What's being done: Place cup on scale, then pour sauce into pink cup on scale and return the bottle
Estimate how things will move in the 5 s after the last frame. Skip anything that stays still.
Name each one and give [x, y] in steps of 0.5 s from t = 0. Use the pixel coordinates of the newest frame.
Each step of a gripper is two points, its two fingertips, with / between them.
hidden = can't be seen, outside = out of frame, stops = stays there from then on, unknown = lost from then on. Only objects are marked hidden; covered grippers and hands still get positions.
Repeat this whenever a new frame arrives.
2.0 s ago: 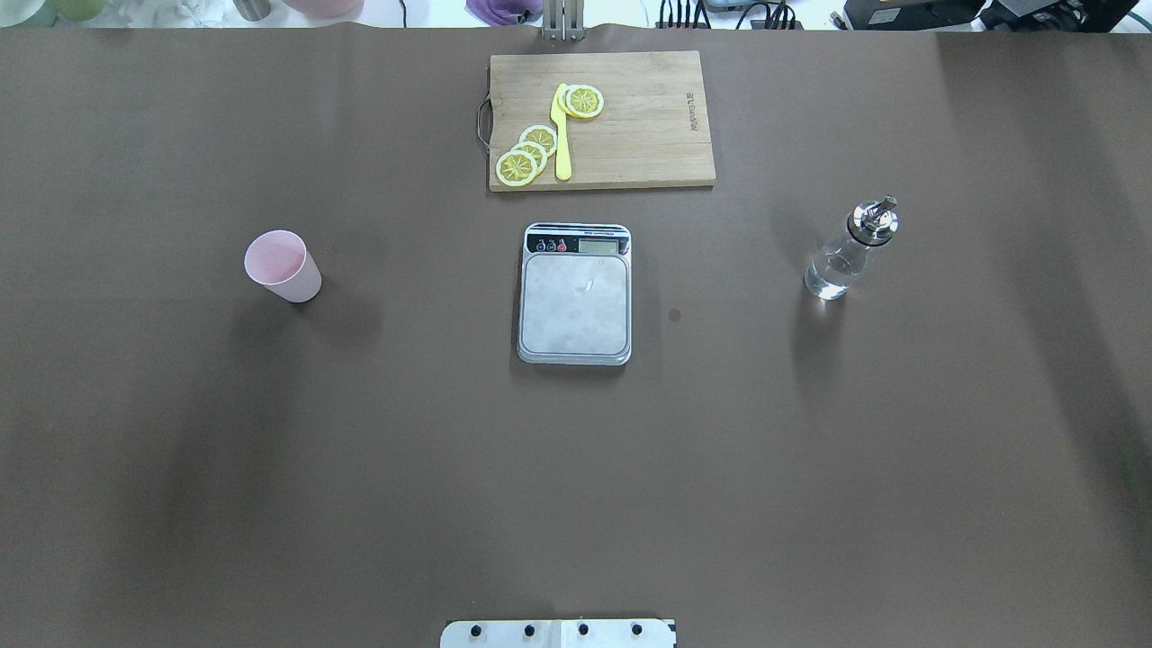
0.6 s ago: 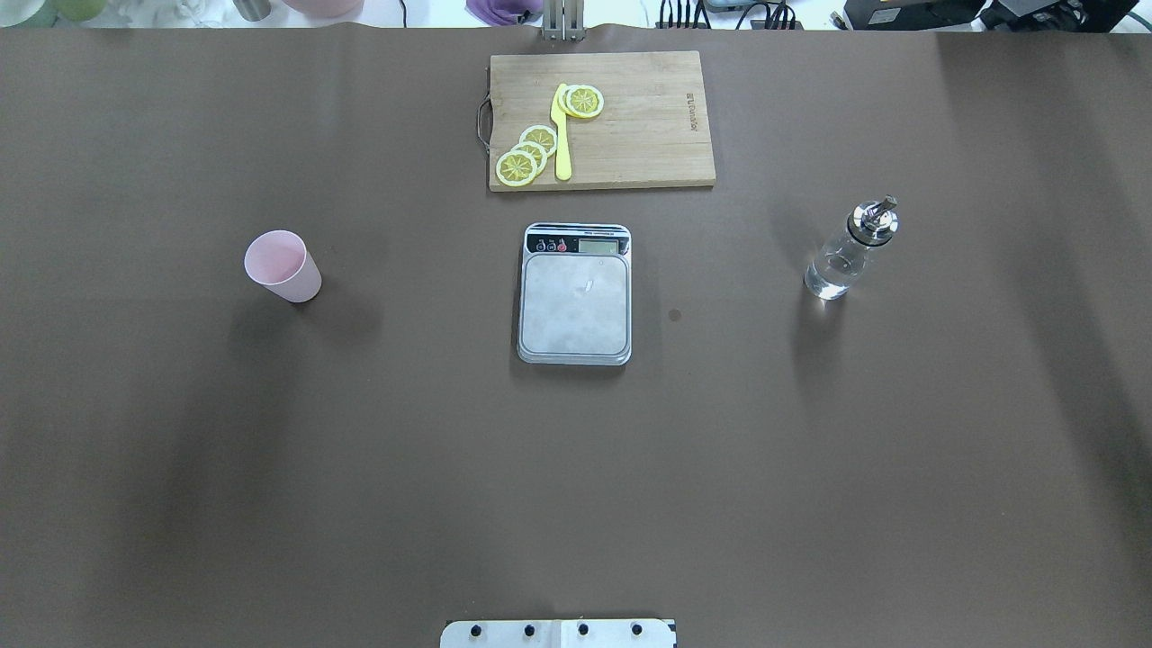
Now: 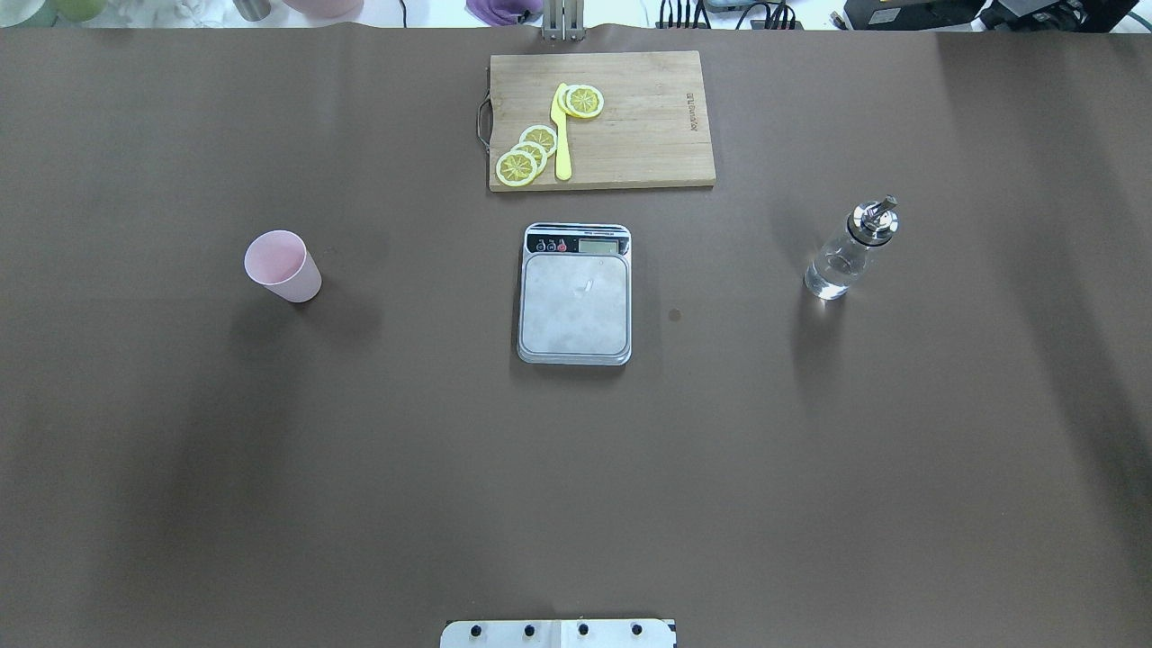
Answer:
robot's left gripper: outside outside outside outside outside outside [13, 174]/[97, 159] [159, 232]/[230, 216] [199, 260]/[267, 247] [223, 267]/[284, 255] [246, 267]/[277, 261]

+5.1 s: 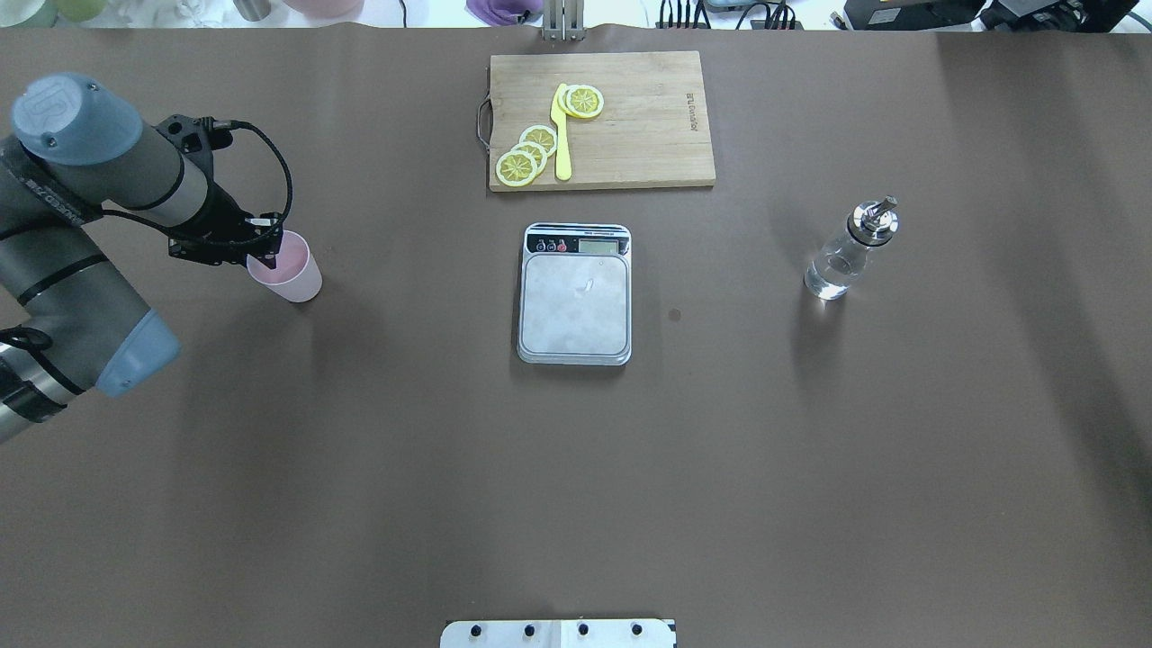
pink plastic cup: [284, 266] [293, 256] [328, 218] [420, 215] [512, 235] [551, 261] [560, 276] [560, 281] stops
robot's left gripper: [253, 266]/[276, 261] [269, 262]/[271, 261] [296, 225]/[298, 225] [386, 214]/[388, 213] [486, 243]/[488, 242] [526, 268]/[528, 267] [535, 289]/[537, 288] [530, 294]/[548, 285] [506, 282]/[574, 250] [437, 258]/[513, 228] [397, 239]/[475, 209]
robot's right gripper: outside outside outside outside outside outside outside outside outside [1138, 183]/outside [1081, 163]/[1140, 125]

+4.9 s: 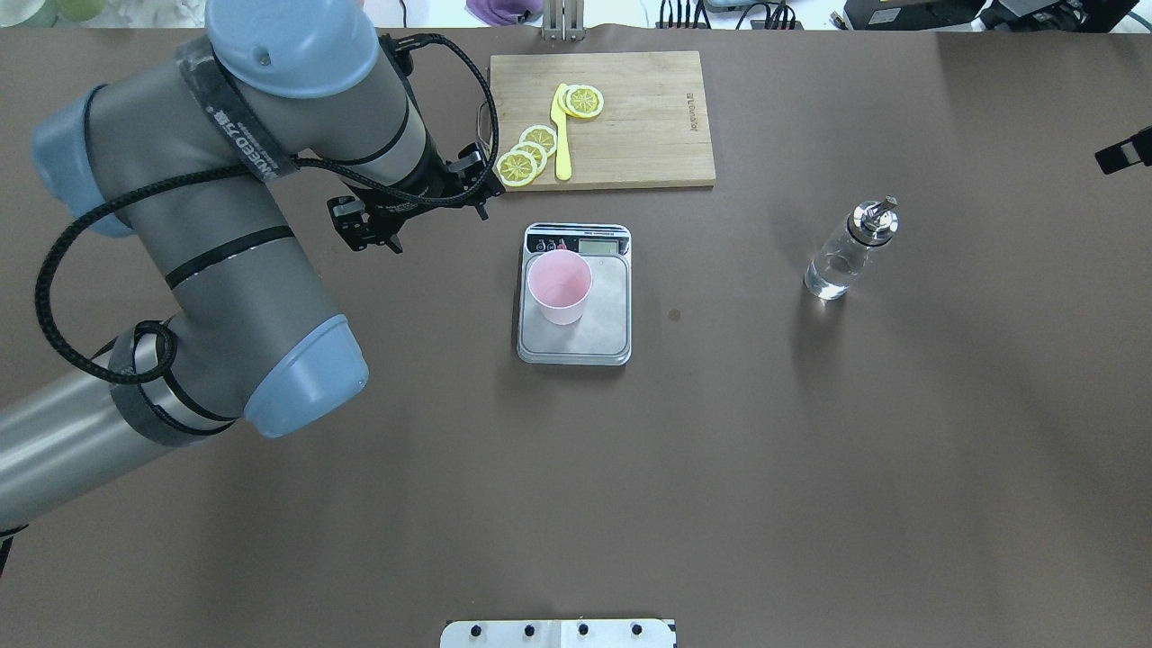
robot's left gripper: [401, 243]/[479, 213] [387, 229]/[465, 198] [376, 226]/[455, 195] [376, 227]/[454, 195] [374, 228]/[452, 197] stops
robot's right gripper: [1100, 164]/outside [1037, 174]/[1092, 131] [972, 221]/[1030, 187] [950, 276]/[1010, 245] [912, 299]/[975, 270] [882, 302]/[942, 276] [853, 290]/[912, 269] [851, 284]/[912, 264] [840, 277]/[901, 263] [821, 276]/[882, 266] [816, 276]/[878, 266]

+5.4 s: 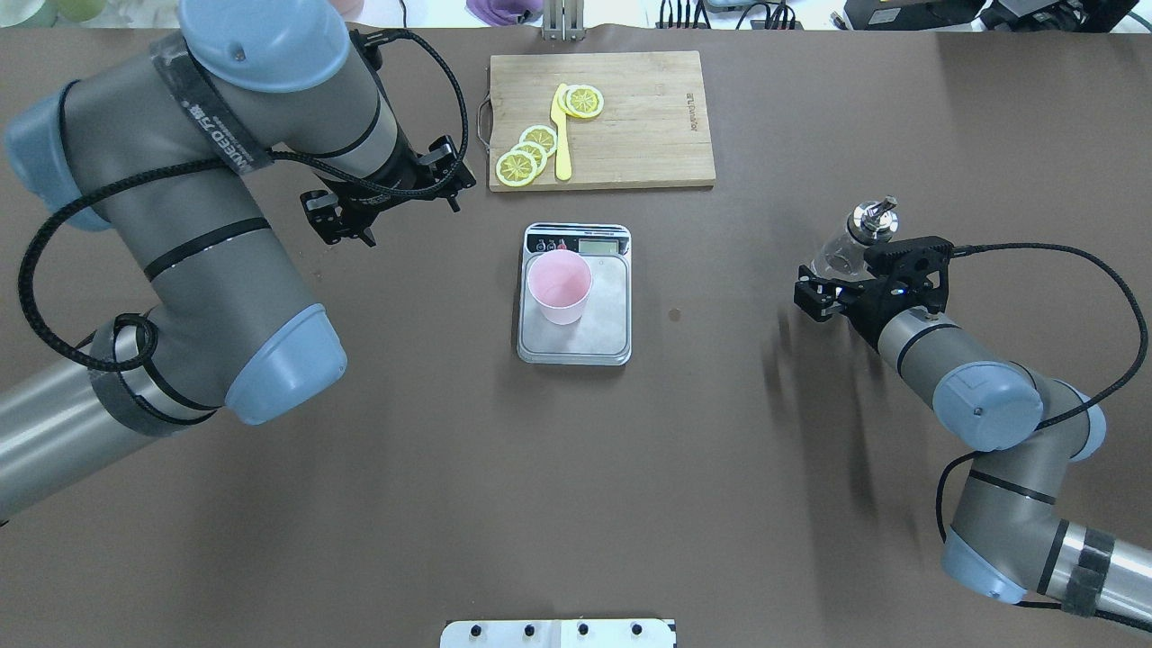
glass sauce bottle with metal spout: [848, 252] [848, 252] [848, 252] [848, 252] [848, 250] [845, 236] [833, 192] [819, 142] [812, 112] [817, 99] [792, 84]
robot's left gripper: [374, 236]/[450, 205] [374, 236]/[451, 205] [375, 236]/[452, 205] [376, 238]/[452, 208] [376, 240]/[453, 209] [377, 241]/[454, 210] [376, 242]/[452, 211] [374, 241]/[451, 211] [374, 239]/[450, 209] [365, 225]/[441, 195] [270, 167]/[353, 153]
robot's right gripper: [801, 272]/[863, 262] [802, 270]/[863, 260] [806, 270]/[866, 260] [808, 268]/[865, 259] [811, 263]/[858, 256] [809, 249]/[852, 243] [798, 200]/[842, 192] [784, 169]/[830, 155] [773, 143]/[819, 130] [778, 133]/[825, 118] [760, 126]/[807, 105]

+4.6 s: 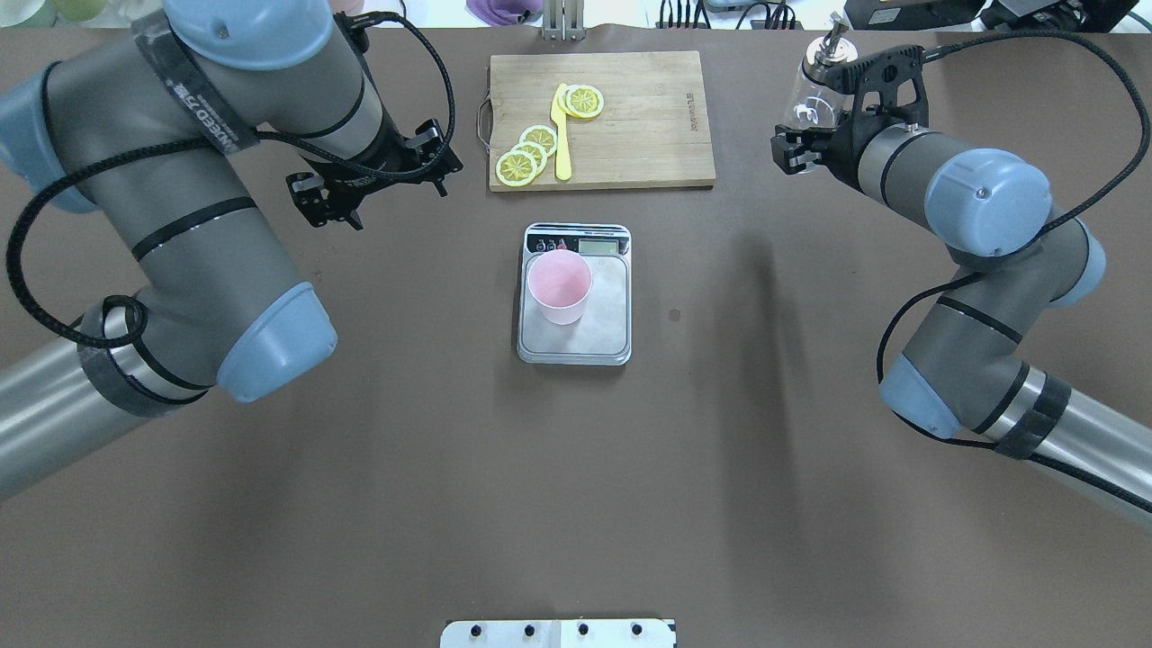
glass sauce bottle with metal spout: [817, 97] [787, 81] [746, 99] [699, 153] [694, 186] [698, 200] [693, 205] [676, 207] [675, 210] [672, 215] [668, 221]
robot's left gripper: [358, 218]/[435, 188] [250, 161]/[335, 150] [118, 107]/[207, 111] [44, 86]/[136, 94] outside/[68, 83] outside/[14, 85] outside stops
robot's right gripper: [777, 132]/[824, 117] [756, 122]/[802, 101] [727, 131]/[773, 102] [694, 184]/[733, 147] [702, 207]/[733, 168] [714, 213]/[736, 174] [707, 215]/[724, 177] [690, 215]/[703, 178] [694, 214]/[705, 178] [691, 219]/[699, 184] [690, 222]/[695, 189]

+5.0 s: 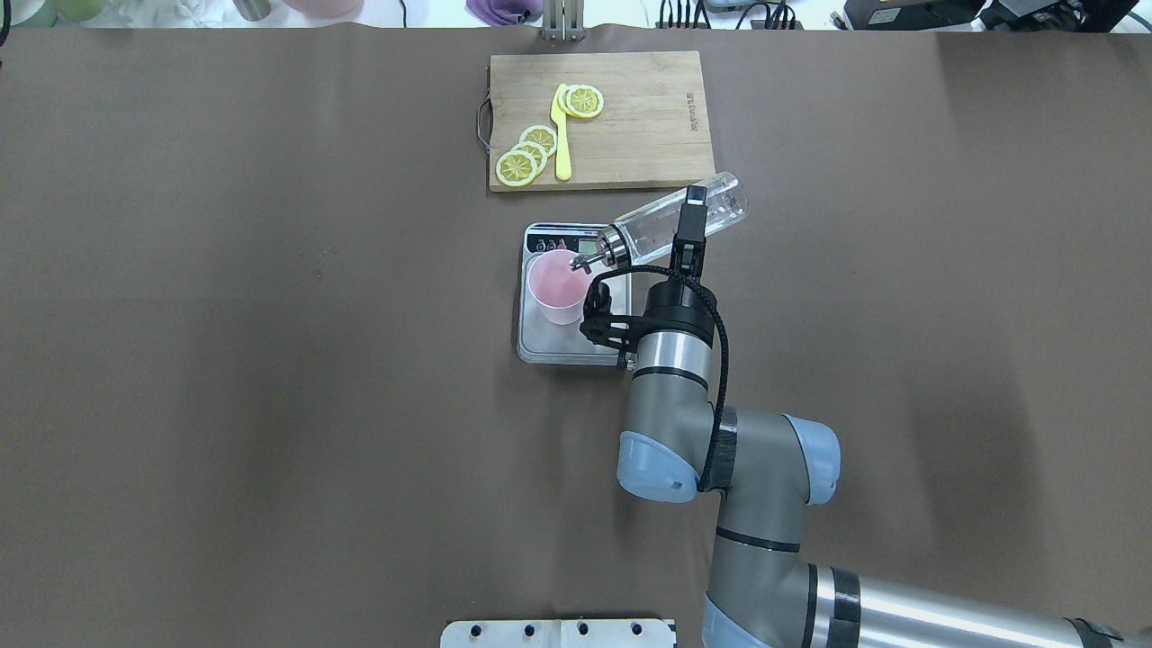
glass sauce bottle with metal spout: [668, 221] [670, 221] [670, 218] [666, 217] [675, 199] [690, 181] [743, 163] [805, 158] [849, 166] [875, 178] [895, 187]
robot's right gripper: [690, 222]/[695, 189] [691, 220]/[693, 188] [690, 218]/[692, 185] [684, 223]/[691, 188] [679, 214]/[696, 176] [696, 194]/[729, 156] [723, 182]/[770, 153] [769, 174]/[820, 158] [822, 186]/[870, 177] [847, 195]/[893, 189] [854, 210]/[898, 205]

